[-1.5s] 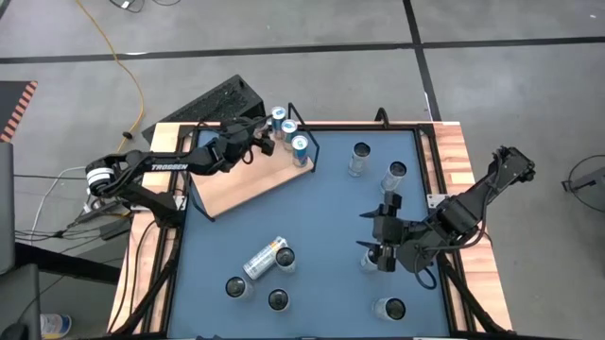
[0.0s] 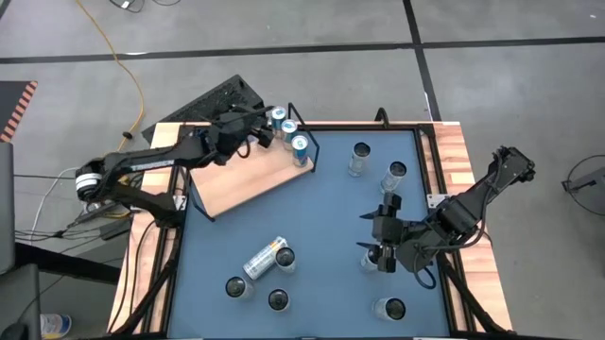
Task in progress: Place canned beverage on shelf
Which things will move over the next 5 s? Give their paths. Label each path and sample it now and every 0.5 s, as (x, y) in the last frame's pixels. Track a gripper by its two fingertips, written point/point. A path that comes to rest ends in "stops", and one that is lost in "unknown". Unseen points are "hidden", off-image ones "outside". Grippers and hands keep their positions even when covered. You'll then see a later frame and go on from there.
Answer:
robot's left gripper: (247, 102)/(267, 115) (237, 113)/(252, 132) (243, 129)/(256, 151) (247, 131)/(260, 152) (247, 131)/(260, 152) (247, 131)/(260, 152) (248, 133)/(260, 154) (248, 133)/(260, 153) (245, 131)/(259, 149) (246, 137)/(258, 155) (246, 138)/(259, 155)
robot's right gripper: (358, 243)/(361, 219) (373, 196)/(388, 181) (395, 173)/(413, 165) (390, 173)/(407, 165) (388, 172)/(404, 165) (380, 175)/(395, 166) (349, 222)/(352, 201) (314, 259)/(313, 235) (291, 280)/(288, 255) (276, 317)/(272, 292) (273, 305)/(274, 282)

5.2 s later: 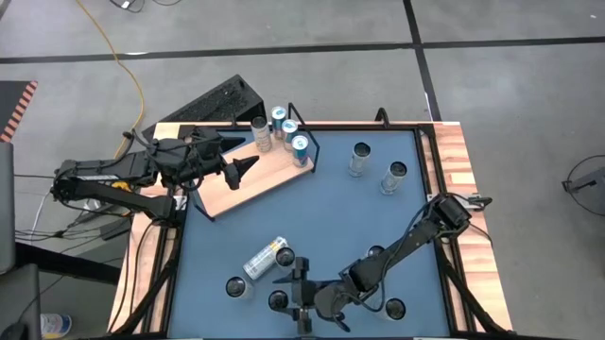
silver can with black top: (279, 301) (280, 306) (279, 299) (279, 297) (277, 294) (292, 308) (316, 236) (296, 196) (299, 195) (295, 203) (296, 203)
robot's left gripper: (246, 138)/(259, 155) (246, 138)/(259, 156) (246, 139)/(259, 156) (246, 140)/(259, 157) (246, 141)/(258, 157) (245, 142)/(258, 158) (247, 146)/(259, 164) (254, 159)/(260, 181) (263, 166)/(266, 189) (272, 171)/(276, 194) (273, 171)/(277, 195)
robot's right gripper: (274, 309)/(274, 285) (275, 315)/(275, 284) (274, 315)/(275, 283) (272, 312)/(274, 282) (271, 301)/(273, 285) (287, 317)/(286, 296) (316, 248)/(310, 228) (297, 201)/(291, 186) (297, 198)/(292, 185) (292, 206)/(288, 191) (290, 210)/(285, 188)

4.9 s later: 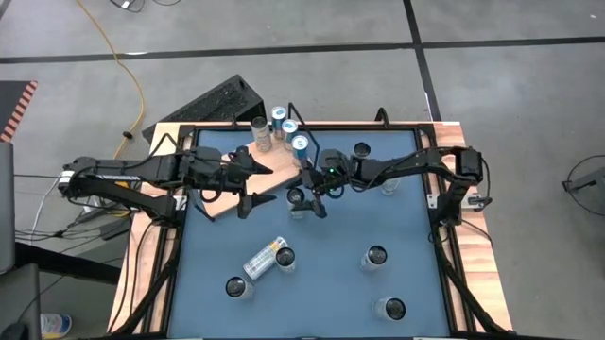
silver can with black top: (296, 203) (296, 203) (296, 203) (296, 203) (296, 203) (296, 203) (298, 201) (297, 200) (293, 195) (281, 181) (276, 160)
robot's left gripper: (273, 172)/(277, 196) (272, 158)/(282, 180) (294, 177)/(292, 202) (300, 177)/(294, 201) (303, 179)/(295, 202) (305, 185)/(296, 206) (304, 185)/(298, 204) (301, 188)/(301, 204) (293, 174)/(304, 187) (262, 159)/(278, 164) (249, 149)/(266, 150)
robot's right gripper: (290, 209)/(286, 189) (305, 202)/(299, 174) (366, 205)/(358, 169) (363, 226)/(353, 191) (353, 231)/(344, 197) stops

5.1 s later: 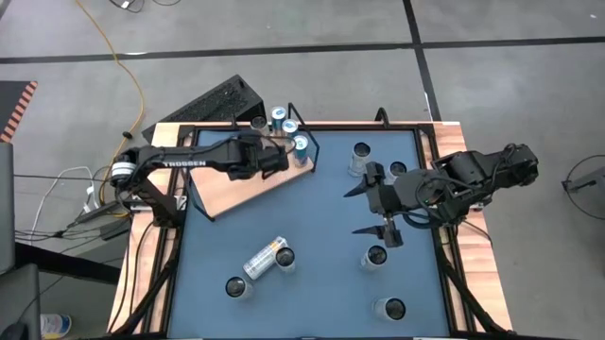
robot's left gripper: (250, 147)/(266, 149) (252, 137)/(268, 139) (249, 138)/(265, 141) (255, 142)/(271, 147) (259, 137)/(277, 144) (258, 131)/(277, 139) (276, 167)/(292, 182) (281, 173)/(290, 189) (278, 163)/(283, 171) (275, 157)/(280, 162) (273, 151)/(278, 156)
robot's right gripper: (353, 232)/(346, 199) (354, 232)/(347, 199) (354, 232)/(347, 199) (355, 232)/(348, 200) (356, 232)/(349, 200) (356, 232)/(350, 200) (362, 239)/(355, 207) (365, 246)/(358, 213) stops

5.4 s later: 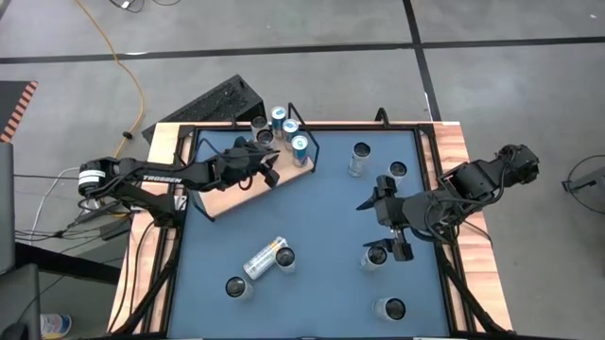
robot's left gripper: (273, 149)/(278, 154) (278, 164)/(282, 169) (258, 154)/(258, 154) (266, 158)/(266, 158) (266, 183)/(268, 185) (271, 235)/(269, 252) (260, 235)/(265, 252) (257, 241)/(262, 257) (258, 243)/(264, 258) stops

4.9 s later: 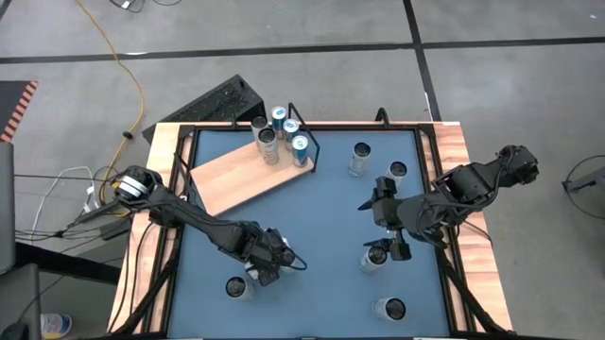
silver can with printed label: (266, 258) (263, 252) (261, 247) (259, 245) (260, 246) (263, 248) (259, 239) (262, 217) (270, 200) (276, 190) (283, 179)
robot's left gripper: (260, 249)/(266, 263) (254, 243)/(260, 258) (254, 240)/(260, 255) (252, 242)/(257, 257) (251, 245)/(257, 265) (255, 244)/(259, 257) (250, 236)/(255, 250) (248, 204)/(248, 219) (271, 172)/(265, 182) (282, 165)/(276, 170) (285, 166)/(278, 171)
robot's right gripper: (364, 244)/(359, 212) (364, 244)/(359, 212) (364, 244)/(359, 212) (364, 244)/(359, 212) (364, 244)/(359, 212) (364, 245)/(359, 212) (364, 244)/(359, 212) (358, 227)/(358, 195) (330, 207)/(337, 178) (310, 207)/(317, 182) (306, 201)/(310, 175)

